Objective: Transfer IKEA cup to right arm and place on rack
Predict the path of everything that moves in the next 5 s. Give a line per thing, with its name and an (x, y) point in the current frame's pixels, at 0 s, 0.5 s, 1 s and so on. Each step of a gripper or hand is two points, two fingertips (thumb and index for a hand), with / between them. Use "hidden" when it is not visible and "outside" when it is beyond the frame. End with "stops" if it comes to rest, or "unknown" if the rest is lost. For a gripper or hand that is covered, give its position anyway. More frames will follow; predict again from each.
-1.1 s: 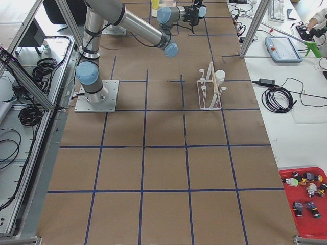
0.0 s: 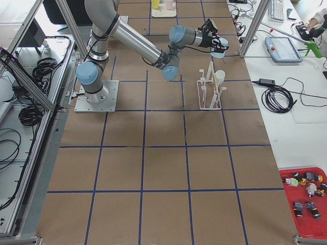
light blue cup: (219, 48) (224, 58) (228, 67) (231, 74) (229, 78) (228, 80) (226, 85) (224, 90) (222, 93) stops
human hand: (308, 27)/(306, 29) (308, 27)/(306, 29) (308, 27)/(306, 29) (306, 23)/(301, 24) (299, 14)/(291, 13) (308, 14)/(304, 14) (310, 16)/(305, 16) (312, 19)/(307, 19) (313, 21)/(309, 22) stops
robot's right gripper: (225, 41)/(229, 48) (231, 58)/(234, 65) (236, 67)/(239, 74) (238, 68)/(241, 75) (236, 72)/(239, 79) (235, 74)/(237, 81) (234, 76)/(236, 83) (233, 77)/(236, 85) (232, 75)/(235, 87) (233, 70)/(236, 83) (228, 60)/(231, 73)

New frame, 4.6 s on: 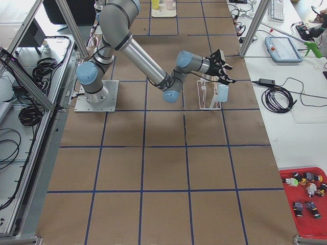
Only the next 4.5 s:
human hand: (313, 21)/(309, 22) (313, 21)/(309, 21) (313, 20)/(309, 21) (313, 20)/(309, 20) (313, 19)/(308, 19) (312, 18)/(308, 18) (306, 16)/(301, 16) (298, 14)/(292, 14) outside outside
robot's right gripper: (233, 69)/(236, 81) (226, 57)/(229, 70) (211, 42)/(213, 56) (186, 37)/(187, 50) (168, 38)/(168, 50) (167, 36)/(166, 46) (169, 34)/(169, 44) stops

